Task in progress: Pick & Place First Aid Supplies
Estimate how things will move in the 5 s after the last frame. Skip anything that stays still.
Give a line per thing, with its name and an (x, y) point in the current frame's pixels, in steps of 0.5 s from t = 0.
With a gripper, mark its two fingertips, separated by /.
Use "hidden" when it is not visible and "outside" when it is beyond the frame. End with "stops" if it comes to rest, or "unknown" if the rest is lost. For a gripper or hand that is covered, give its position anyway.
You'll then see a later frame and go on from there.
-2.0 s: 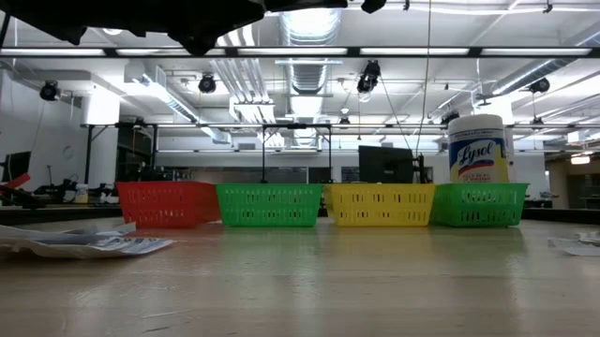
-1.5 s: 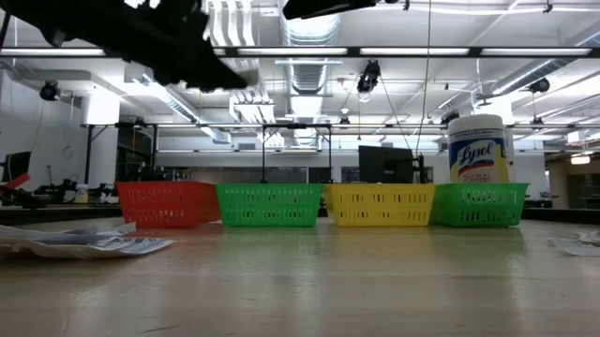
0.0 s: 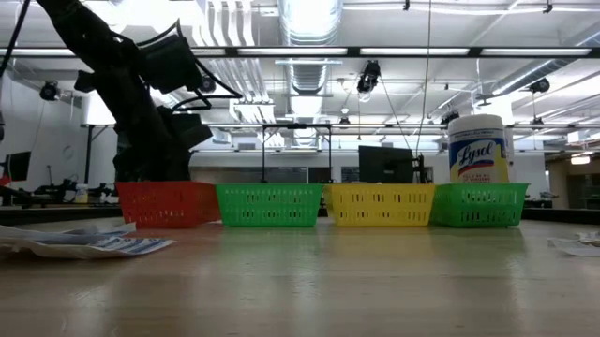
small white and green packet: (590, 239) (590, 239) (590, 239) (590, 239) (590, 239) (588, 239) (583, 238) (580, 238) (579, 238) (578, 237) (567, 221)
robot's left gripper: (194, 193)/(194, 193) (192, 191)/(200, 189) (203, 135)/(210, 127) (213, 80)/(215, 69) (217, 63)/(217, 51) stops
robot's right gripper: outside outside/(462, 8) (552, 97)/(539, 103) outside (596, 211)/(588, 209) (595, 238)/(591, 235) (582, 236)/(580, 232) (573, 223)/(571, 221) (579, 234)/(578, 232) (583, 248)/(583, 247) (576, 228)/(576, 228)

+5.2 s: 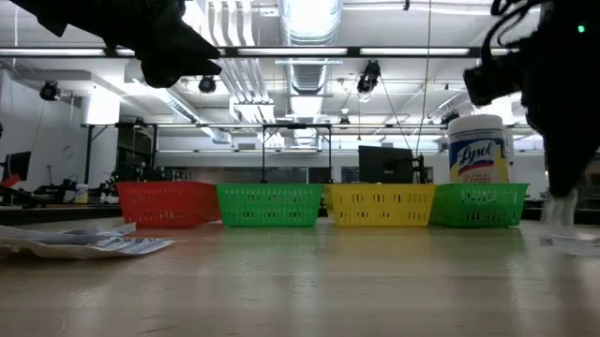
small white and green packet: (560, 211) (409, 83) (319, 49) (313, 63) (314, 72) (311, 76) (305, 78) (299, 88) (274, 118) (228, 154) hidden
robot's left gripper: (217, 62)/(217, 50) (216, 56)/(213, 41) (251, 37)/(244, 16) (294, 72)/(290, 52) (312, 82)/(310, 62) (309, 68)/(306, 48) (310, 79)/(310, 60) (308, 81)/(308, 80) (282, 133)/(282, 133) (219, 144)/(219, 144) (187, 176)/(187, 176)
robot's right gripper: (562, 199)/(562, 199) (425, 83)/(425, 83) (336, 42)/(336, 42) (321, 60)/(321, 60) (325, 71)/(325, 71) (323, 71)/(323, 71) (319, 68)/(319, 68) (317, 66)/(317, 66) (330, 81)/(331, 82) (422, 122)/(421, 122) (439, 116)/(437, 117)

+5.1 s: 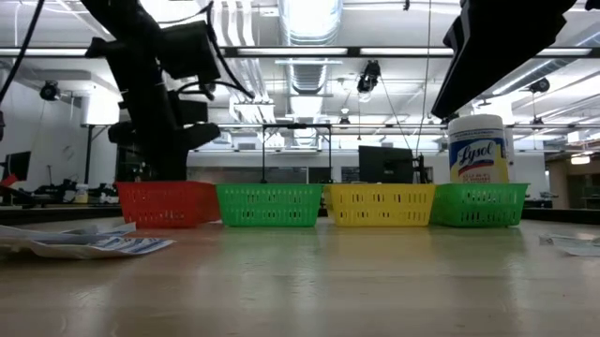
white wrapped bandage strip: (577, 247) (577, 247) (577, 247) (577, 247) (577, 247) (577, 247) (577, 247) (576, 247) (574, 246) (513, 195) (382, 79)
robot's left gripper: (186, 181)/(186, 181) (184, 188)/(184, 188) (181, 186)/(189, 187) (208, 101)/(213, 97) (194, 46)/(192, 37) (180, 53)/(175, 43) (180, 53)/(175, 43) (180, 55)/(175, 44) (180, 57)/(175, 47) (180, 57)/(175, 47) (193, 61)/(189, 49)
robot's right gripper: (439, 117)/(437, 117) (439, 116)/(437, 117) (439, 116)/(437, 117) (525, 140)/(512, 142) outside/(591, 166) (594, 221)/(561, 216) (563, 225)/(541, 223) (574, 274)/(552, 267) (562, 258)/(559, 257) (525, 229)/(525, 229) (337, 48)/(337, 48)

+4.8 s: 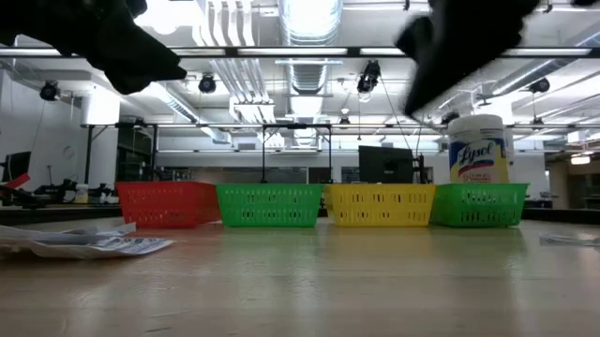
white wrapped bandage strip: (425, 119) (318, 19) (321, 14) (310, 13) (310, 13) (303, 26) (285, 23) (282, 24) (280, 30) (273, 58) (250, 116)
robot's left gripper: (183, 65)/(178, 53) (217, 54)/(213, 41) (253, 42)/(251, 27) (288, 35)/(288, 20) (296, 38)/(299, 25) (296, 38)/(299, 22) (294, 49)/(298, 34) (294, 49)/(297, 38) (295, 43)/(295, 43) (289, 70)/(289, 70) (257, 142)/(257, 142)
robot's right gripper: (413, 124)/(413, 124) (309, 4)/(309, 4) (315, 0)/(315, 0) (308, 1)/(308, 1) (308, 1)/(308, 1) (299, 18)/(299, 18) (284, 10)/(284, 10) (282, 9)/(283, 9) (282, 10)/(282, 10) (276, 6)/(283, 5) (334, 36)/(343, 31)

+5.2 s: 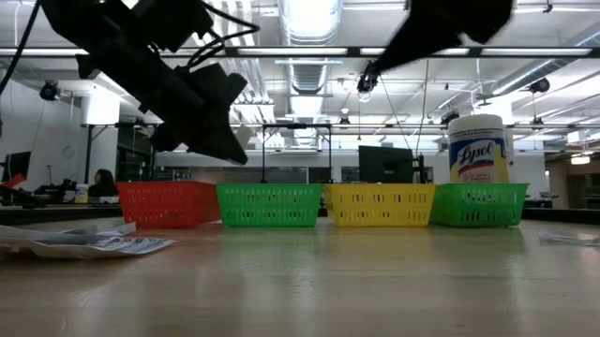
white wrapped bandage strip: (241, 139) (196, 151) (187, 171) hidden hidden hidden hidden hidden hidden hidden hidden
robot's left gripper: (248, 152)/(248, 152) (196, 159)/(196, 159) (183, 185)/(183, 185) (186, 189)/(186, 189) (186, 197)/(186, 197) (184, 204)/(190, 203) (190, 167)/(201, 160) (193, 128)/(201, 118) (227, 74)/(226, 63) (225, 68)/(222, 56) (221, 81)/(219, 70)
robot's right gripper: (372, 68)/(377, 63) (432, 101)/(431, 95) (472, 57)/(470, 56) (498, 28)/(495, 30) (499, 29)/(496, 30) (499, 28)/(496, 30) (503, 33)/(500, 34) (563, 66)/(556, 68) (580, 131)/(574, 132) outside outside

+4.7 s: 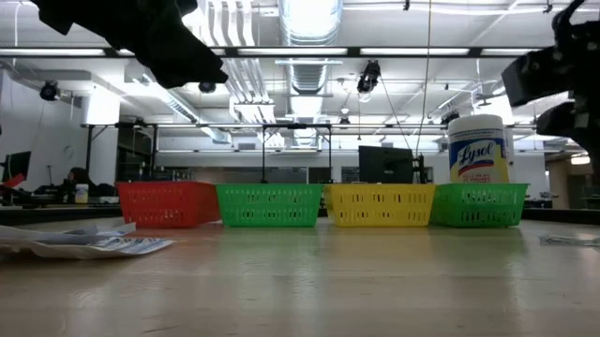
flat white gauze packet: (577, 242) (575, 242) (575, 239) (576, 235) (577, 231) (577, 238) (577, 242) (574, 230) (568, 198) (561, 167) (428, 15)
robot's left gripper: (225, 70)/(222, 59) (223, 79)/(220, 68) (223, 80)/(220, 69) (223, 80)/(220, 69) (223, 80)/(220, 69) (223, 80)/(220, 69) (223, 80)/(220, 69) (224, 80)/(221, 69) (224, 80)/(221, 69) (224, 79)/(222, 68) (227, 20)/(216, 2)
robot's right gripper: outside outside outside outside outside outside outside outside outside outside (451, 36)/(451, 37)

